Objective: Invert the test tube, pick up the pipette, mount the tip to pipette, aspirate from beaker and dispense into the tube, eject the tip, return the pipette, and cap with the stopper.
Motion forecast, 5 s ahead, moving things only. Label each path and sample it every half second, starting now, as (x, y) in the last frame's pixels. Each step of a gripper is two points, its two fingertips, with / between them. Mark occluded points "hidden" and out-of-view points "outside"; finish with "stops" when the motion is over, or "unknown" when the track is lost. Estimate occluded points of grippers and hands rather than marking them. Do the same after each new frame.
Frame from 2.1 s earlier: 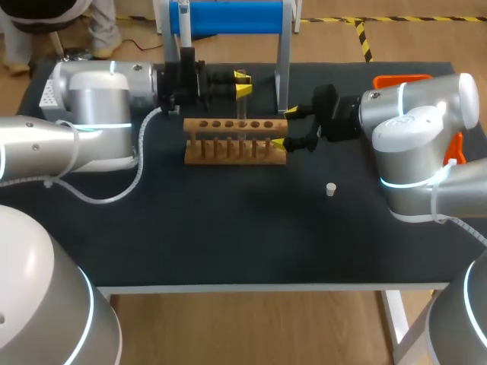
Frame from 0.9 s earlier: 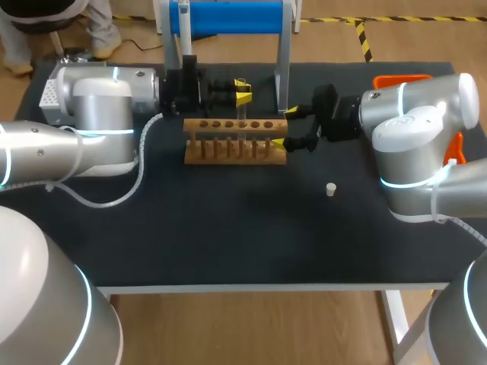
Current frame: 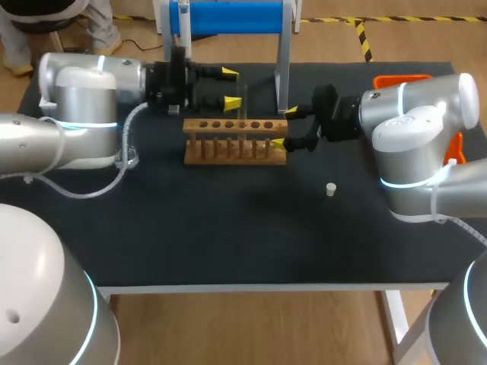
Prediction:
robot's left gripper: (239, 77)/(242, 99) (185, 78)/(191, 97) (171, 78)/(178, 99) (162, 79)/(171, 98) (90, 87)/(108, 101) (37, 90)/(65, 100) (38, 91)/(69, 99) (37, 91)/(69, 99) (36, 89)/(69, 96) (37, 81)/(70, 85) (47, 76)/(79, 80)

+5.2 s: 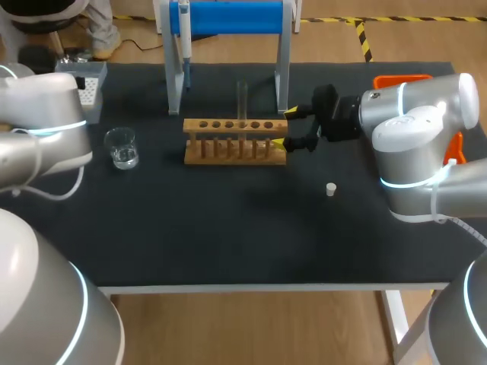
robot's left gripper: (49, 77)/(81, 80) (53, 76)/(85, 79) (62, 77)/(79, 79) (65, 78)/(77, 79) (66, 80)/(77, 81) (67, 81)/(77, 82) (72, 82)/(74, 82) (72, 82)/(74, 82) (70, 77)/(73, 77) (67, 69)/(69, 69) (64, 55)/(66, 55)

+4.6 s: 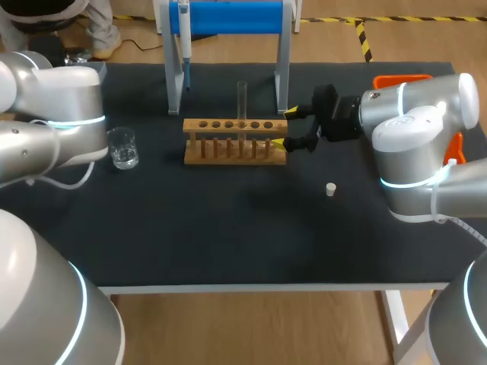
translucent blue pipette tip: hidden hidden (87, 59) (78, 65) (88, 67) (116, 74) (145, 82) (181, 87) (223, 90) (258, 94) (259, 98)
robot's left gripper: (67, 67)/(69, 67) (64, 51)/(67, 51) (84, 45)/(87, 46) (75, 50)/(77, 52) (88, 54)/(90, 56) (149, 73)/(150, 75) (160, 72)/(160, 74) (173, 75)/(173, 77) (234, 77)/(234, 79) (264, 83)/(264, 85) (265, 85)/(265, 87)

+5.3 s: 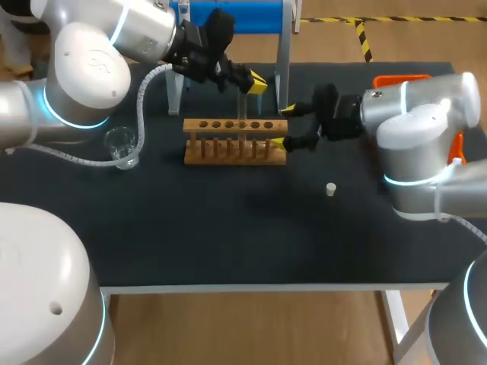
translucent blue pipette tip: (259, 98) (259, 98) (259, 98) (259, 98) (259, 98) (259, 98) (259, 98) (259, 98) (259, 98) (262, 98) (294, 106)
robot's left gripper: (265, 85)/(265, 87) (265, 85)/(265, 87) (265, 85)/(265, 87) (265, 85)/(265, 87) (265, 85)/(265, 87) (265, 85)/(265, 87) (265, 85)/(265, 87) (265, 85)/(265, 87) (265, 85)/(265, 87) (264, 84)/(266, 88) (261, 76)/(269, 97)
robot's right gripper: (270, 142)/(279, 117) (292, 135)/(294, 108) (306, 126)/(303, 98) (290, 130)/(287, 101) (270, 125)/(267, 95) (261, 118)/(256, 89) (256, 115)/(250, 86) (253, 111)/(248, 89) (248, 105)/(246, 95) (248, 101)/(248, 100) (275, 108)/(274, 106)

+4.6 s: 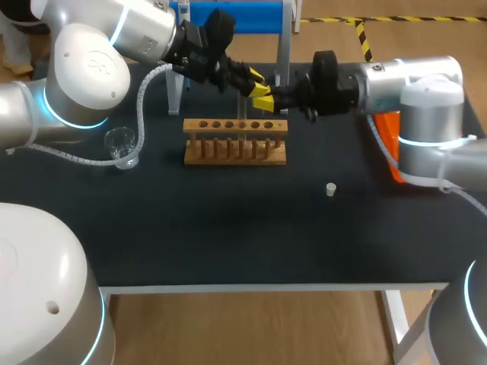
translucent blue pipette tip: (263, 98) (302, 108) (328, 115) (342, 121) (369, 135) (376, 144) stops
robot's left gripper: (264, 82)/(266, 90) (261, 74)/(270, 99) (261, 74)/(270, 99) (261, 74)/(270, 99) (261, 74)/(270, 99) (261, 74)/(270, 99) (261, 74)/(270, 99) (209, 70)/(227, 89) (168, 64)/(196, 77) (173, 59)/(204, 68) (170, 48)/(205, 56)
robot's right gripper: (250, 101)/(250, 99) (284, 110)/(283, 108) (318, 118)/(317, 116) (319, 119)/(319, 117) (356, 138)/(355, 136) (362, 147)/(361, 145) stops

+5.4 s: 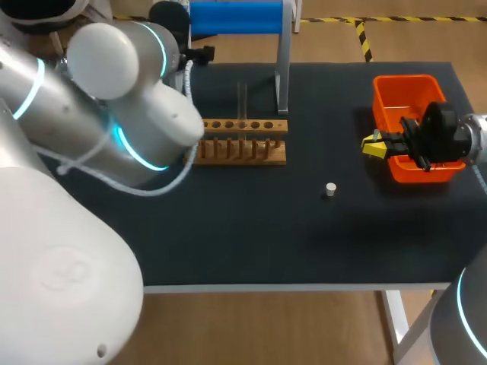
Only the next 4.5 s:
robot's left gripper: (170, 41)/(207, 48) (172, 35)/(209, 39) (173, 29)/(210, 31) (172, 22)/(208, 23) (169, 18)/(204, 19) (168, 17)/(202, 18) (178, 18)/(190, 18) stops

